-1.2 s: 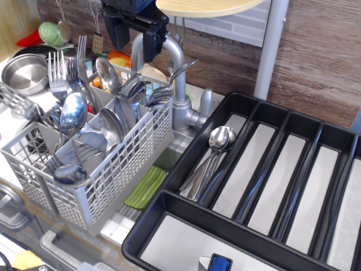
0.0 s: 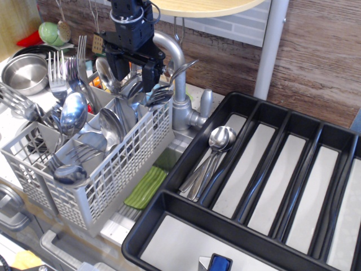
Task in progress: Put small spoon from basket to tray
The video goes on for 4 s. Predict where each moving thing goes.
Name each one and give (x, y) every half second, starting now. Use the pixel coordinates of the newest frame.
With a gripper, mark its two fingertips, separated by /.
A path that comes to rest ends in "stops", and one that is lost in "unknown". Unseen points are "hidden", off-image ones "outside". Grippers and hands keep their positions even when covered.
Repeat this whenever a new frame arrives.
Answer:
small metal spoon: (135, 119) (132, 121) (129, 111) (149, 77) (183, 62) (208, 86) (199, 131) (194, 144) (192, 152)
black robot gripper: (121, 79)/(148, 92) (123, 88)/(138, 95) (127, 78)/(131, 80) (145, 35)/(151, 38) (179, 12)/(185, 16) (207, 39)/(214, 42) (198, 88)/(204, 92) (193, 106)/(199, 110) (190, 116)/(196, 120)

